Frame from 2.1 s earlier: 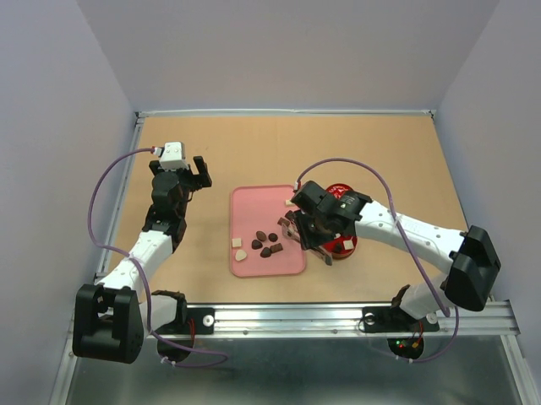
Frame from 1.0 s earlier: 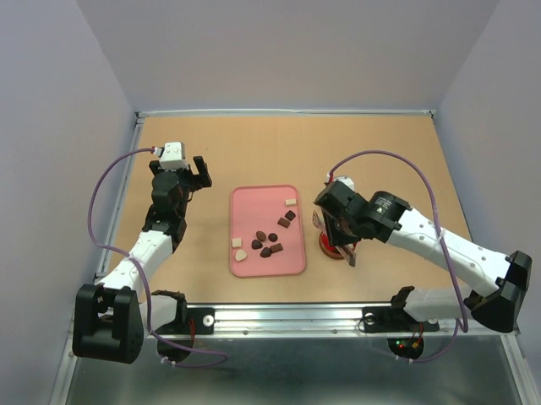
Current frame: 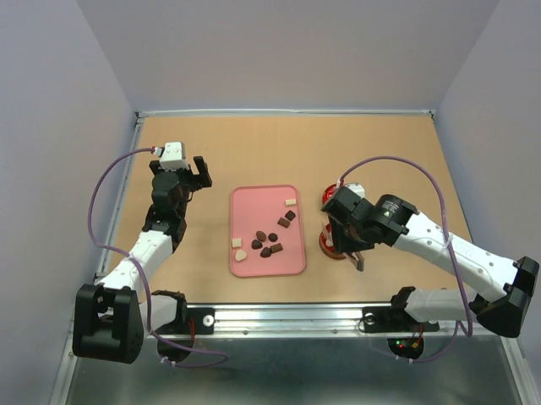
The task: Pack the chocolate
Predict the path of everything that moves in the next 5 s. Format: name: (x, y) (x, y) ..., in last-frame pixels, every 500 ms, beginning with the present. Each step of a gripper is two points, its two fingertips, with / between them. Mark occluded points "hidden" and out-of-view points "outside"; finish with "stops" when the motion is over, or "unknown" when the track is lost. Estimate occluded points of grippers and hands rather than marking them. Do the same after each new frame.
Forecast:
metal tongs: (344, 243) (337, 235) (313, 229) (300, 232) (302, 236) (304, 235) (304, 235) (304, 235) (303, 236) (323, 234) (339, 240)
brown rectangular chocolate: (284, 222) (284, 222) (284, 222) (284, 222) (284, 222) (285, 222) (285, 222) (285, 222) (284, 220) (305, 214) (323, 221)
robot's right gripper: (338, 248)/(353, 246) (336, 243)/(351, 241) (303, 233)/(316, 228) (293, 238)/(305, 233) (297, 241)/(309, 237) (300, 240)/(313, 236) (300, 242)/(312, 237) (299, 240)/(311, 235) (300, 240)/(307, 238) (319, 235)/(325, 234) (345, 250)/(352, 249)

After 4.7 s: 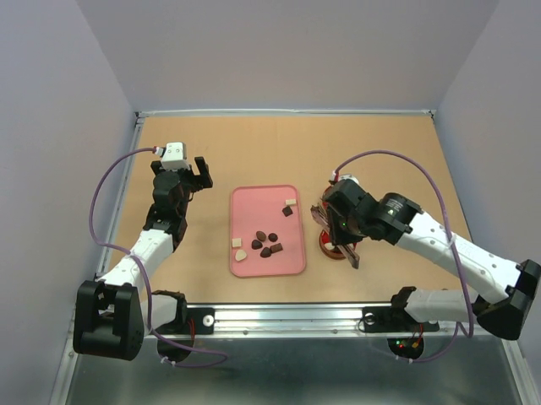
metal tongs: (336, 235) (341, 243) (346, 251) (348, 252) (326, 225) (310, 221) (304, 221) (306, 220) (322, 223) (349, 239) (355, 244)
brown rectangular chocolate: (319, 213) (325, 226) (332, 239) (336, 246) stops
dark square chocolate: (287, 211) (287, 211) (287, 211) (287, 211) (287, 211) (288, 210) (288, 209) (289, 206) (306, 207) (336, 221) (343, 228)
robot's right gripper: (332, 238)/(339, 236) (347, 255)/(354, 254) (343, 257)/(353, 256) (344, 254)/(356, 252) (322, 228)/(333, 225) (302, 223)/(314, 219) (299, 223)/(309, 219) (302, 225)/(308, 222) (315, 217)/(321, 215) (348, 242)/(356, 241) (352, 247)/(360, 247)

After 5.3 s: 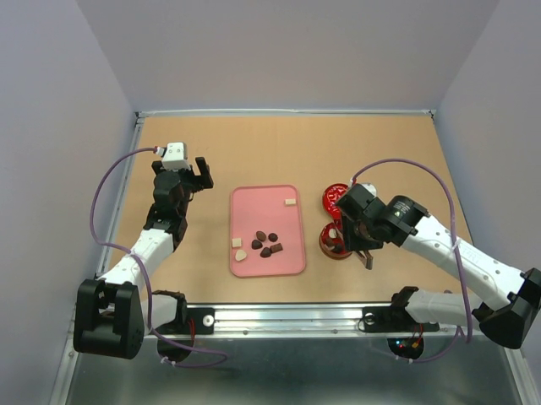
metal tongs: (354, 242) (343, 238) (324, 227) (309, 218) (308, 218) (306, 219) (311, 222) (338, 233) (353, 246) (348, 251) (345, 251)
white rectangular chocolate: (290, 202) (290, 202) (290, 202) (290, 202) (290, 202) (290, 202) (296, 203) (324, 208) (339, 222) (334, 230) (332, 231)
robot's right gripper: (347, 246)/(362, 245) (341, 243)/(354, 241) (317, 232)/(328, 228) (303, 220)/(315, 216) (301, 221)/(313, 217) (299, 223)/(311, 219) (302, 221)/(309, 218) (327, 223)/(335, 222) (349, 247)/(358, 247) (344, 254)/(353, 253) (341, 253)/(350, 253)

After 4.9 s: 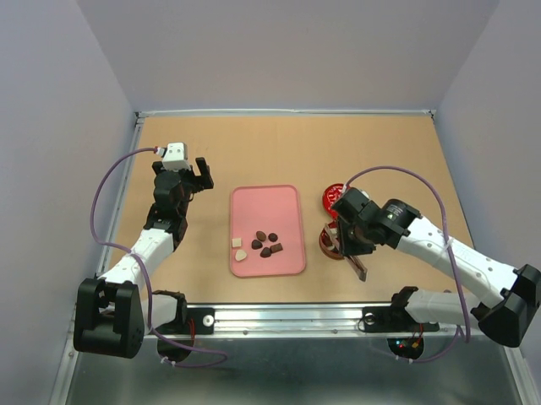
metal tongs: (345, 251) (346, 249) (347, 241) (320, 238) (299, 237) (289, 240) (288, 244) (290, 245) (292, 247) (311, 239) (349, 251)
dark round chocolate: (273, 237) (273, 237) (273, 237) (273, 237) (268, 239) (264, 240) (264, 240) (267, 239) (271, 237) (293, 222) hidden
robot's right gripper: (342, 253)/(350, 252) (339, 253)/(353, 252) (341, 244)/(354, 243) (313, 238)/(325, 236) (292, 247)/(303, 243) (284, 244)/(295, 239) (282, 250)/(292, 245) (285, 251)/(296, 246) (287, 252)/(292, 250) (307, 239)/(313, 237) (349, 251)/(356, 250)

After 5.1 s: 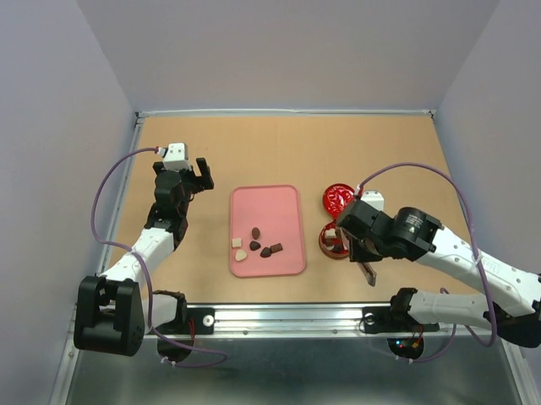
metal tongs: (357, 255) (359, 261) (360, 262) (357, 256) (347, 245) (310, 243) (292, 248) (295, 253) (298, 256) (309, 253) (335, 248)
brown rectangular chocolate: (276, 248) (276, 248) (276, 248) (276, 248) (276, 248) (276, 248) (276, 248) (276, 248) (277, 247) (291, 239) (319, 227)
robot's right gripper: (352, 254)/(358, 253) (355, 260)/(362, 259) (356, 262)/(364, 262) (354, 261)/(367, 261) (335, 237)/(346, 235) (295, 239)/(305, 236) (287, 256)/(298, 252) (290, 259)/(301, 255) (293, 262)/(304, 258) (305, 253)/(313, 250) (335, 251)/(344, 250)

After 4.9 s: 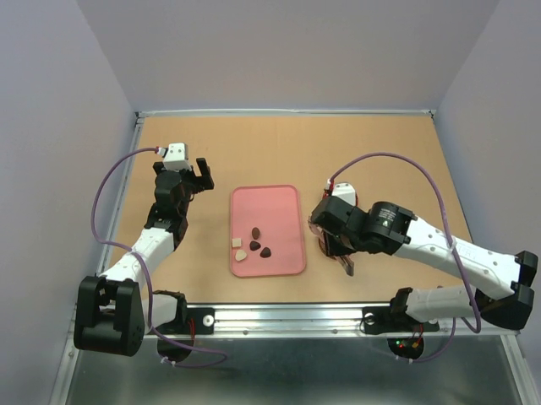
metal tongs: (331, 246) (350, 258) (351, 261) (351, 262) (350, 253) (334, 240) (293, 234) (276, 239) (276, 239) (275, 240) (283, 234)
brown rectangular chocolate: (315, 224) (334, 239) (334, 242) hidden (338, 246) hidden (338, 246) stops
brown oval chocolate: (255, 233) (255, 233) (255, 233) (255, 233) (255, 233) (255, 233) (255, 233) (255, 233) (255, 233) (255, 232) (264, 222)
robot's right gripper: (328, 246)/(336, 244) (345, 258)/(354, 257) (347, 265)/(356, 264) (343, 265)/(359, 264) (345, 253)/(360, 253) (332, 233)/(346, 231) (284, 239)/(296, 235) (271, 245)/(281, 241) (271, 246)/(281, 241) (271, 246)/(282, 241) (275, 244)/(280, 241)

